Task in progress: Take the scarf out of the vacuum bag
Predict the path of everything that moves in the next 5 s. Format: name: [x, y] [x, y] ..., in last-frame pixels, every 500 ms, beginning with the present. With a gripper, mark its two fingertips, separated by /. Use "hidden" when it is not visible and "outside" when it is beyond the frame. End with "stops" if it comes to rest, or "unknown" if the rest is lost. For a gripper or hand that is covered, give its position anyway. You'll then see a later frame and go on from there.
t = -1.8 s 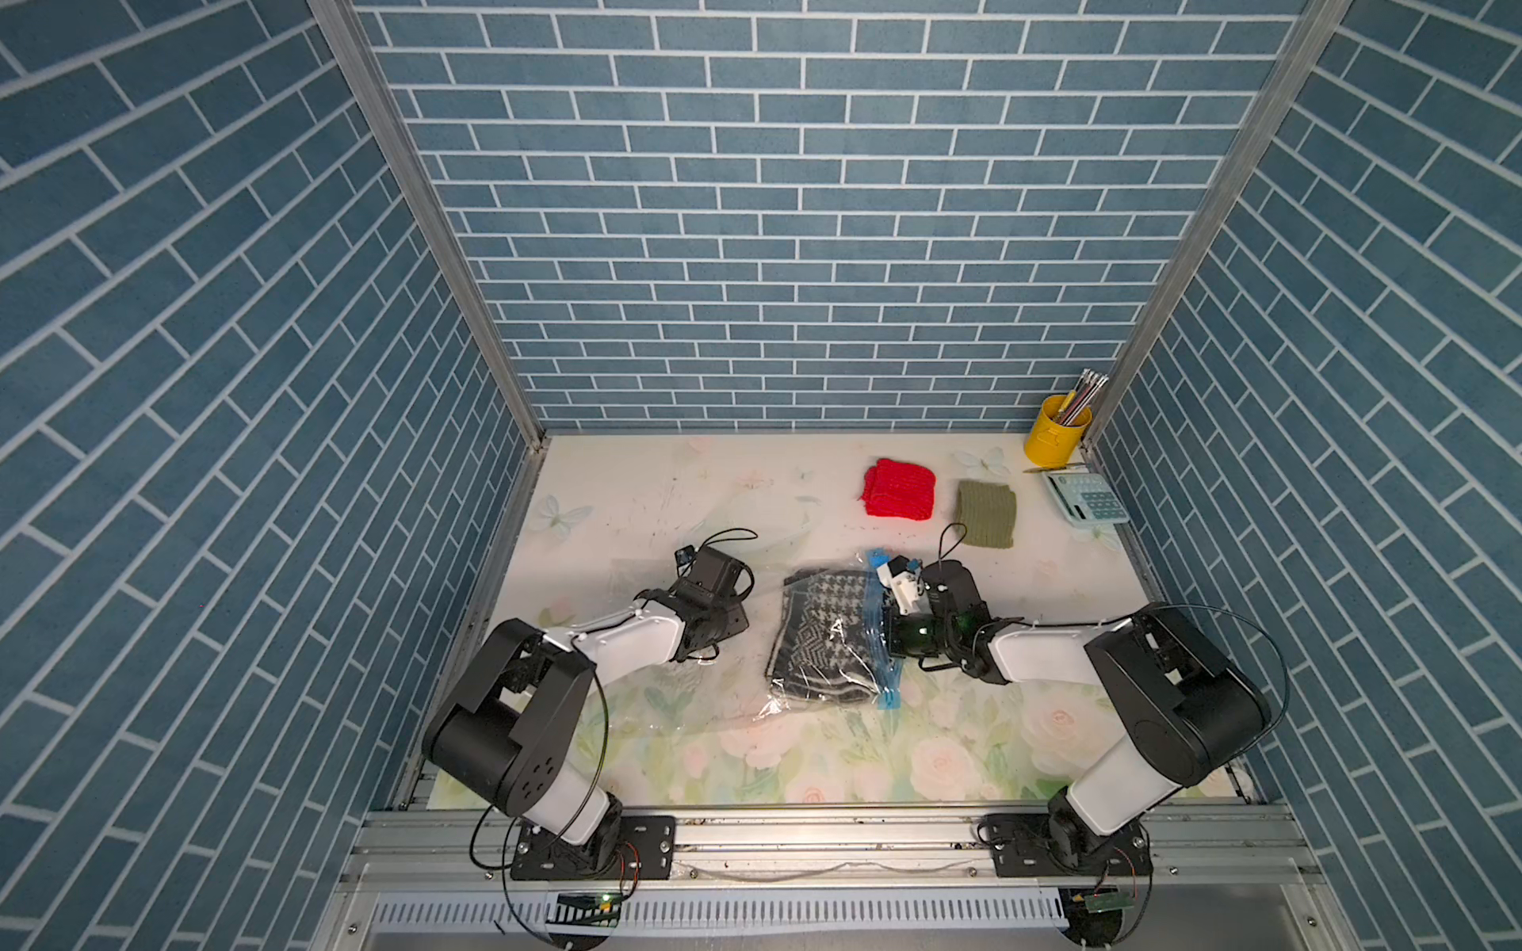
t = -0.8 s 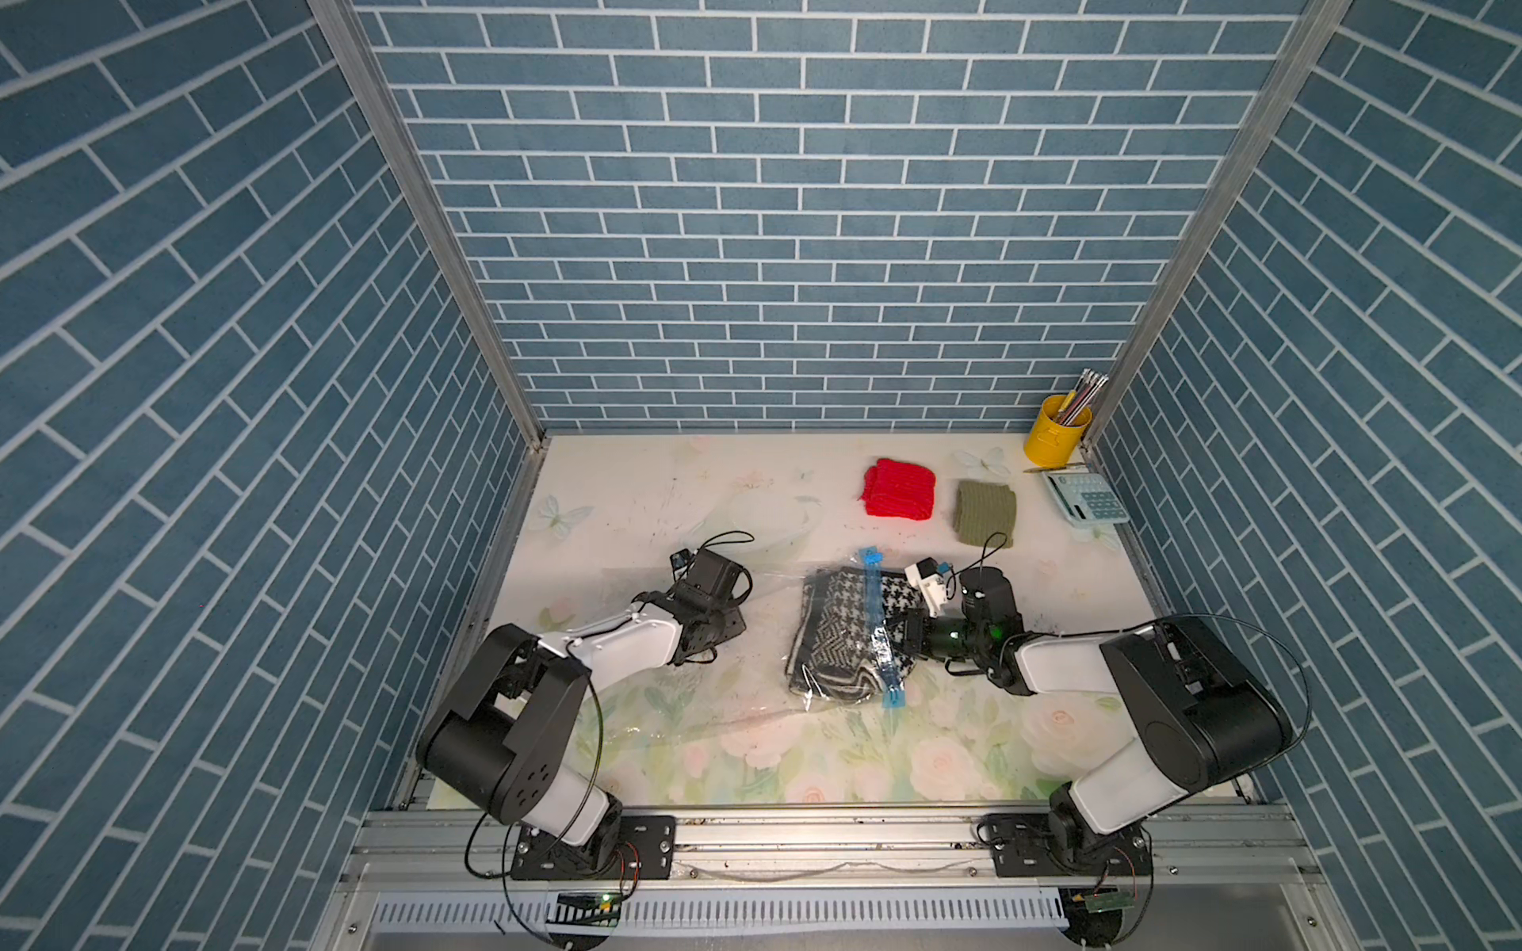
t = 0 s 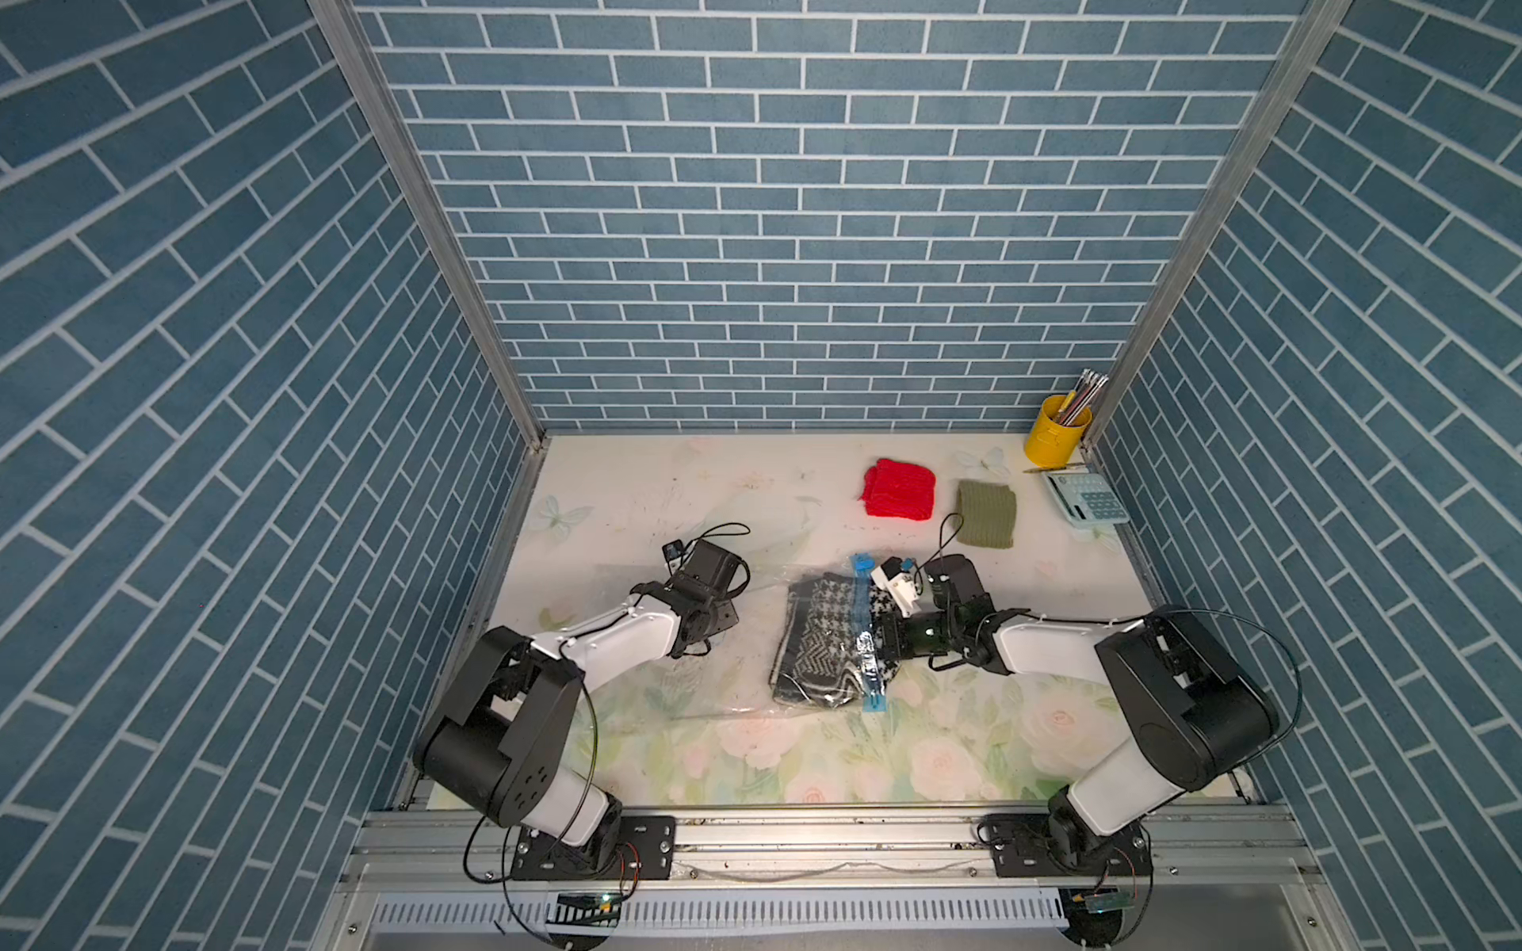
robot's left gripper: [698, 617]/[716, 610] [688, 608]/[706, 600] [685, 609]/[703, 601] [671, 602]/[689, 592] stops

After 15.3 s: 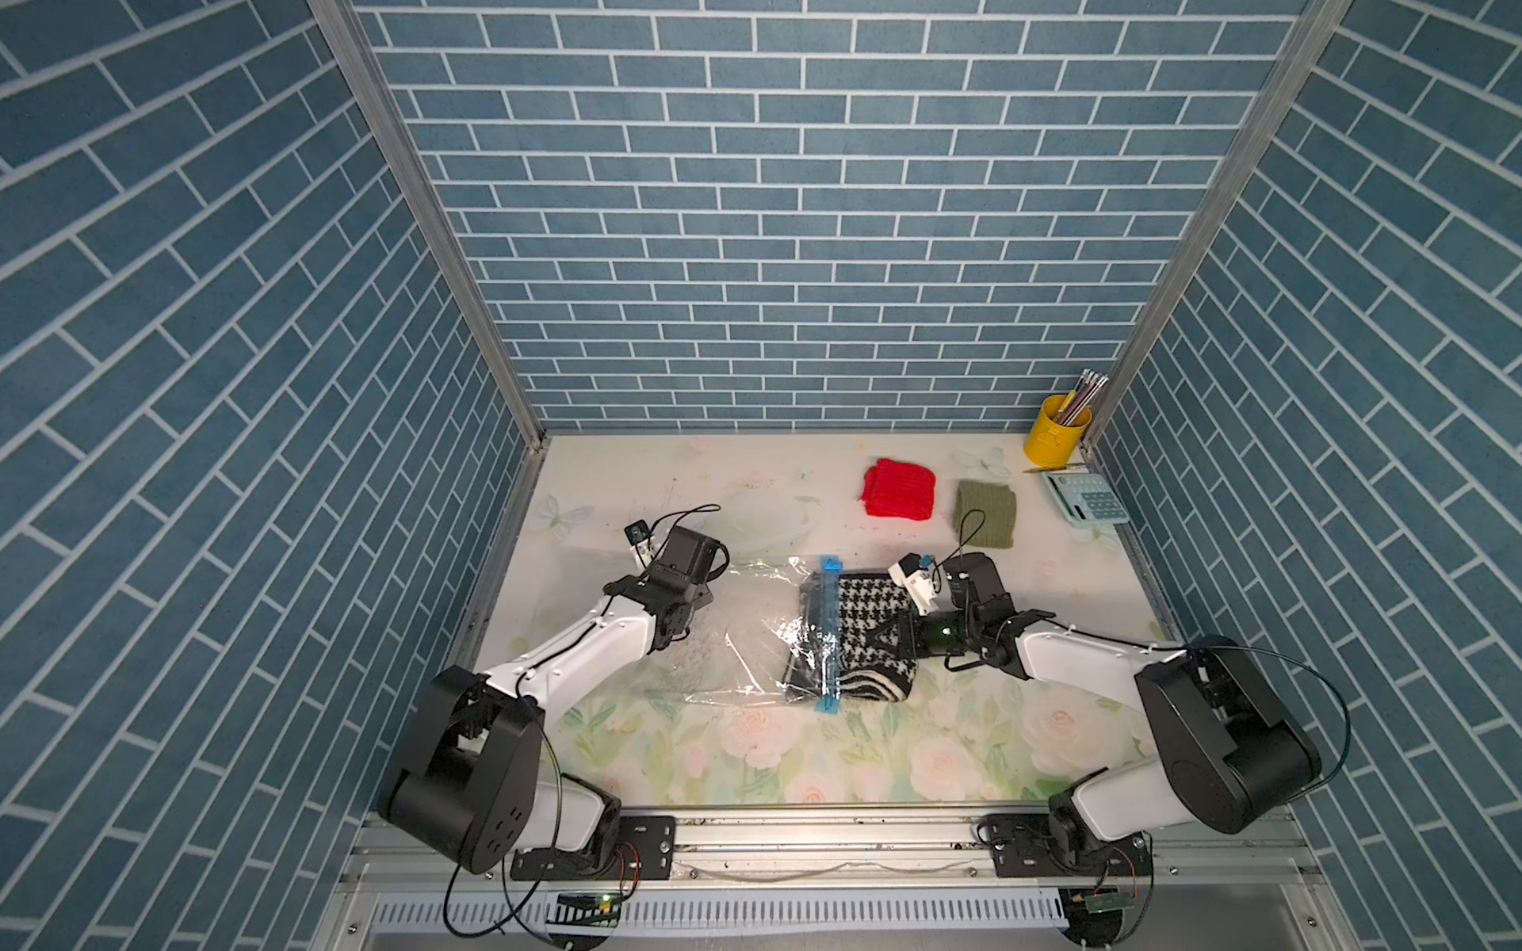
black and white houndstooth scarf: [851, 635] [854, 633] [857, 631] [859, 630] [859, 630] [859, 630] [865, 629] [875, 625] [894, 630] [904, 618] [904, 609]
clear vacuum bag with blue zipper: [680, 628] [680, 627] [680, 626] [680, 625] [680, 625] [680, 625] [680, 625] [680, 625] [678, 623] [674, 592] [668, 581]
robot's left gripper: [663, 593]/[681, 583] [662, 592]/[680, 583] [664, 594]/[681, 584] [663, 595]/[681, 585] [662, 595]/[681, 585] [663, 595]/[681, 585] [664, 595]/[681, 585] [663, 595]/[681, 584] [658, 586]/[676, 576] [655, 565]/[673, 554] [653, 554]/[671, 543]
robot's right gripper: [869, 637]/[872, 637] [870, 636]/[873, 636] [875, 634]/[878, 634] [875, 634]/[878, 634] [875, 634]/[878, 634] [875, 634]/[878, 634] [877, 633]/[881, 634] [889, 627]/[893, 628] [909, 636]/[912, 637] [928, 622]/[932, 624] [914, 608]/[944, 617]

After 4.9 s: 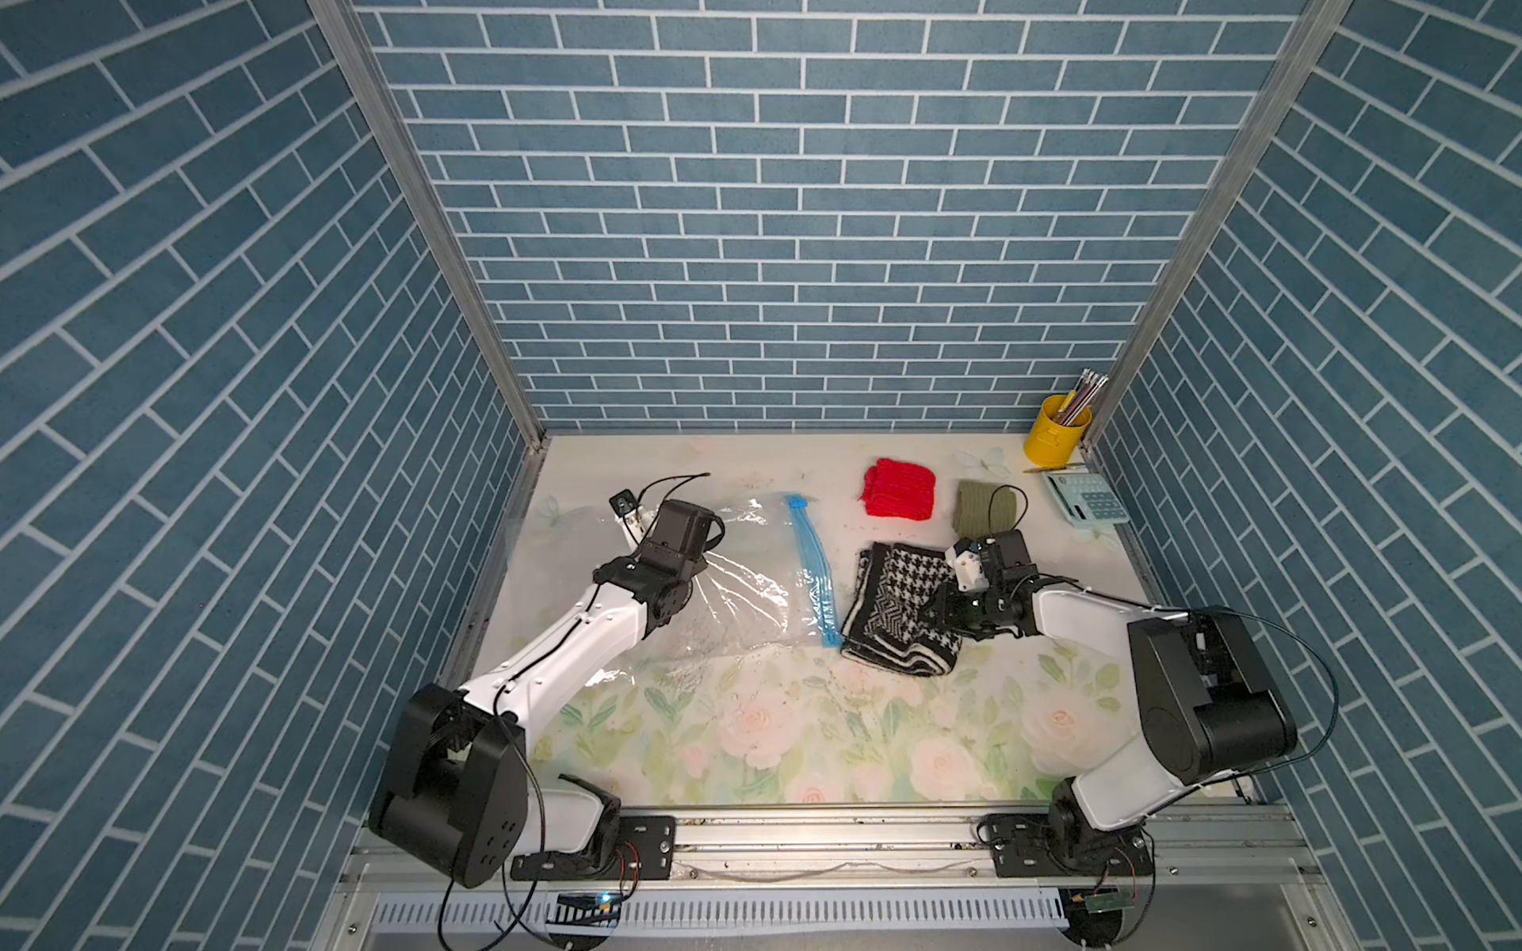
clear vacuum bag with blue zipper: [671, 582] [656, 575] [654, 574] [651, 572] [649, 571] [649, 570] [652, 552] [666, 527] [707, 556] stops
robot's left gripper: [654, 556]/[672, 545] [644, 550]/[663, 539] [641, 547]/[659, 535] [641, 546]/[659, 535] [641, 545]/[659, 534] [641, 545]/[659, 533] [641, 525]/[660, 514] [657, 502]/[673, 490] [669, 529]/[699, 503] [639, 510]/[683, 479] [574, 574]/[635, 551]
robot's right gripper: [921, 615]/[933, 618] [928, 556]/[963, 562] [920, 623]/[921, 623] [891, 608]/[891, 608] [882, 618]/[883, 618] [900, 589]/[900, 589] [914, 554]/[914, 555] [946, 567]/[946, 567] [963, 569]/[986, 575] [1023, 548]/[1084, 574] [1027, 588]/[1093, 600]

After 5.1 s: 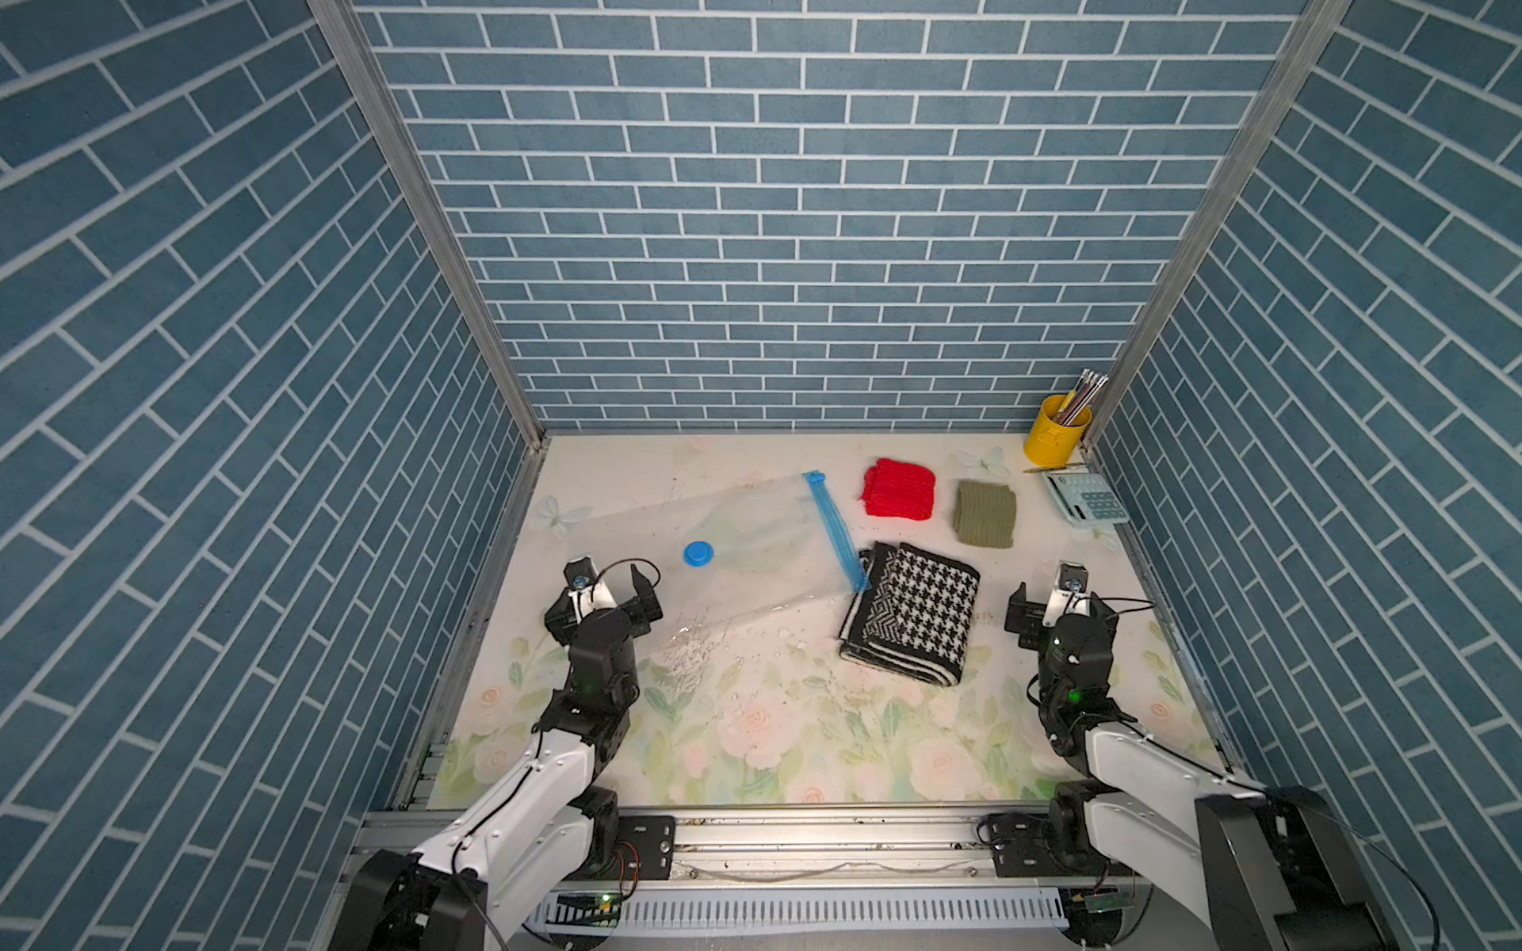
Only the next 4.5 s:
robot's left gripper: [572, 588]/[634, 568] [595, 555]/[655, 549] stops
robot's right gripper: [1024, 586]/[1089, 597] [1008, 559]/[1071, 565] [1005, 561]/[1068, 564] [1002, 559]/[1065, 562] stops

